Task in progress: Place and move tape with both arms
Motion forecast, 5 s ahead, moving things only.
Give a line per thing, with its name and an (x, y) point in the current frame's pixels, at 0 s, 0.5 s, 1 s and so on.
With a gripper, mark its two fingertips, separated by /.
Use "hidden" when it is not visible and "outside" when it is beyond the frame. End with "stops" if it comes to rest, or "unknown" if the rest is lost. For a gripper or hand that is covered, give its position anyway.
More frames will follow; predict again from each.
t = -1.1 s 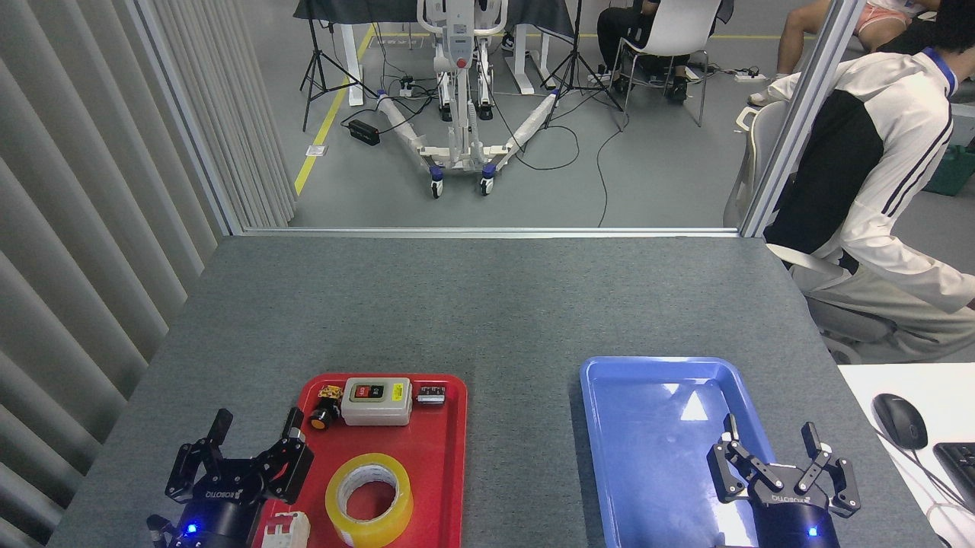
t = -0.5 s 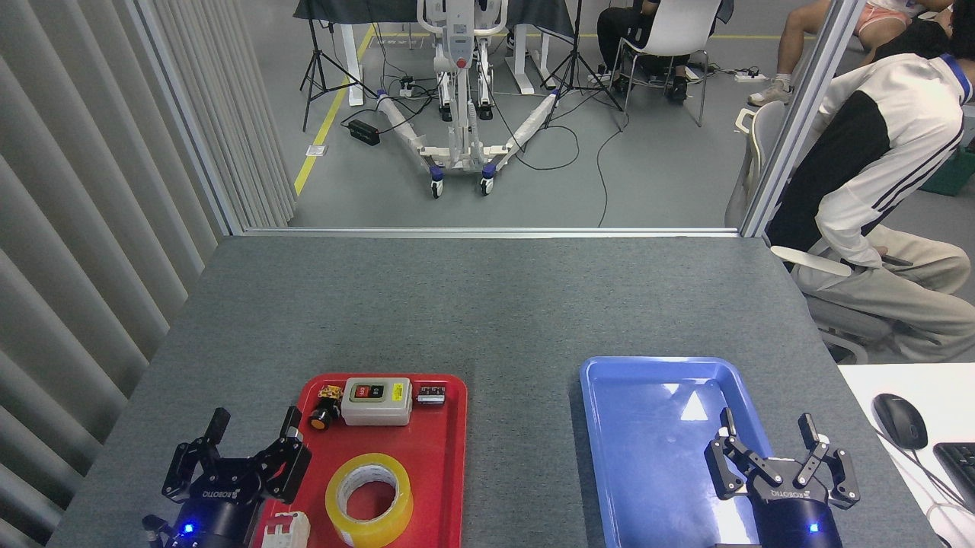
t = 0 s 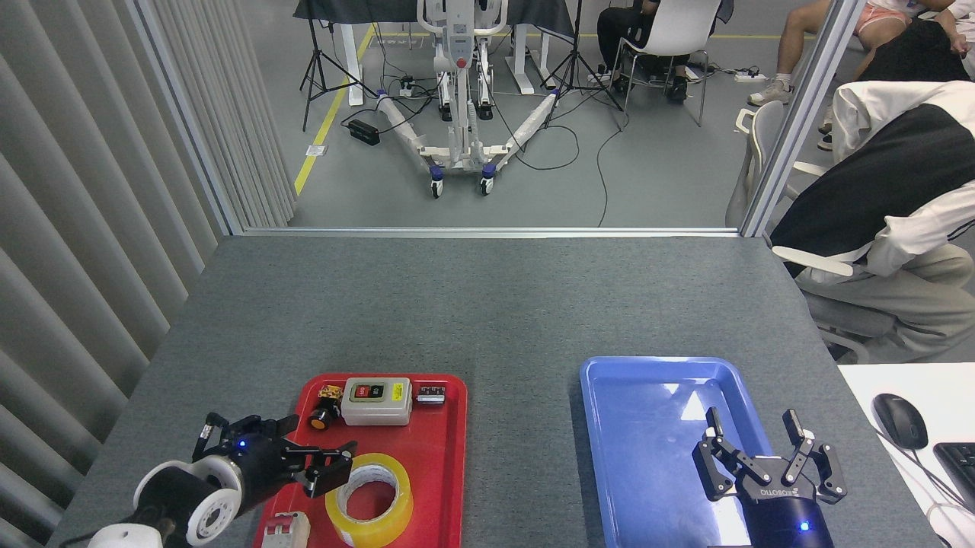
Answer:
yellow tape roll: (369, 499) (369, 499) (368, 500) (366, 501) (434, 464) (513, 457) (522, 460) (520, 473) (567, 462) (679, 438) (739, 465)
robot's left gripper: (301, 421)/(354, 445) (308, 446)/(352, 476) (322, 465)/(355, 487) (345, 483)/(345, 483) (416, 442)/(416, 442) (501, 435)/(501, 435) (510, 439)/(510, 439) (510, 453)/(510, 453) (474, 438)/(491, 463) (352, 430)/(394, 443) (309, 429)/(371, 434)
robot's right gripper: (785, 412)/(712, 411) (786, 414)/(713, 414) (787, 415)/(714, 415) (789, 415)/(716, 415) (769, 412)/(698, 418) (682, 429)/(630, 468) (588, 476)/(548, 538) (523, 510)/(519, 516) (536, 502)/(536, 502) (659, 439)/(659, 439) (750, 473)/(688, 488)

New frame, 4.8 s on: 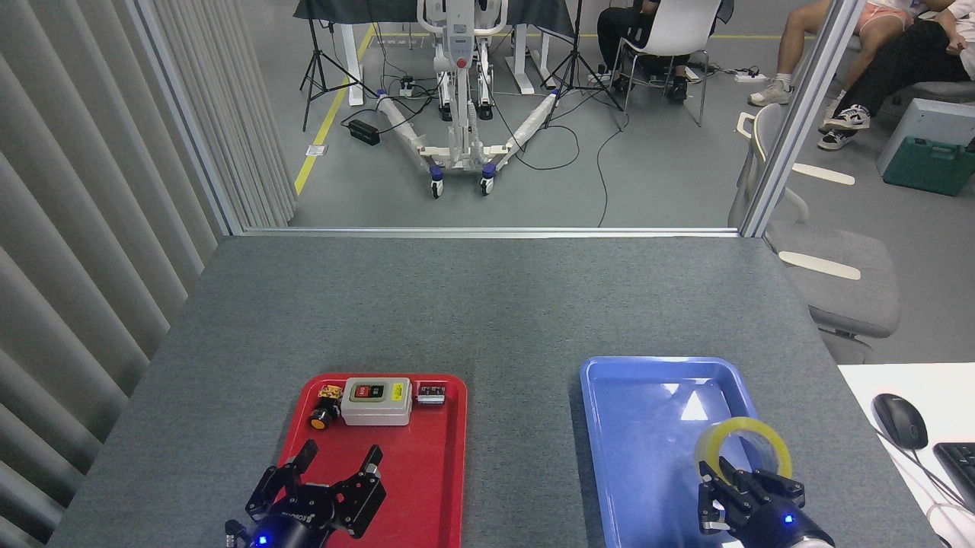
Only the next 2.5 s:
yellow tape roll: (743, 461) (729, 473) stops
robot's left gripper: (319, 440)/(378, 446) (293, 414)/(358, 422) (285, 411)/(351, 418) (265, 406)/(331, 410) (252, 406)/(318, 408) (249, 405)/(316, 408)
robot's right gripper: (722, 465)/(700, 471) (748, 457)/(686, 467) (814, 428)/(743, 419) (799, 433)/(727, 429) (782, 433)/(711, 434) (781, 432)/(710, 433)

